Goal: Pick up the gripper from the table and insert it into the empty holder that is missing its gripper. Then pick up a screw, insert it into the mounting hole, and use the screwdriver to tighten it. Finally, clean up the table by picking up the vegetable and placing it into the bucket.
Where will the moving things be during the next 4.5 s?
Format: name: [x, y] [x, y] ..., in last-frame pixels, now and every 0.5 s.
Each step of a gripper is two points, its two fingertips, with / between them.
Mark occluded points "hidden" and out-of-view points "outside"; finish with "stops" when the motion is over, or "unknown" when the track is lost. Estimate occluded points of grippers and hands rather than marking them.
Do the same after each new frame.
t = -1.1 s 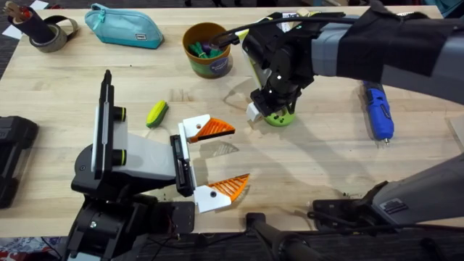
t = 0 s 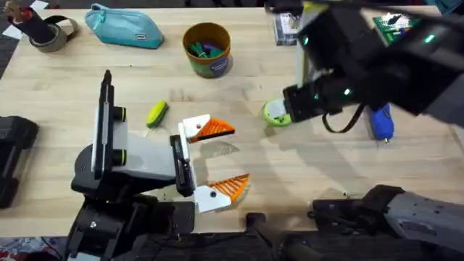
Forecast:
right gripper: [284, 103]/[319, 91] [281, 113]/[312, 102] [277, 115]/[306, 102] [273, 113]/[299, 101] [272, 113]/[297, 101] [272, 113]/[297, 101] [272, 113]/[296, 101] [274, 112]/[294, 102] [277, 111]/[290, 104] [280, 110]/[287, 105]

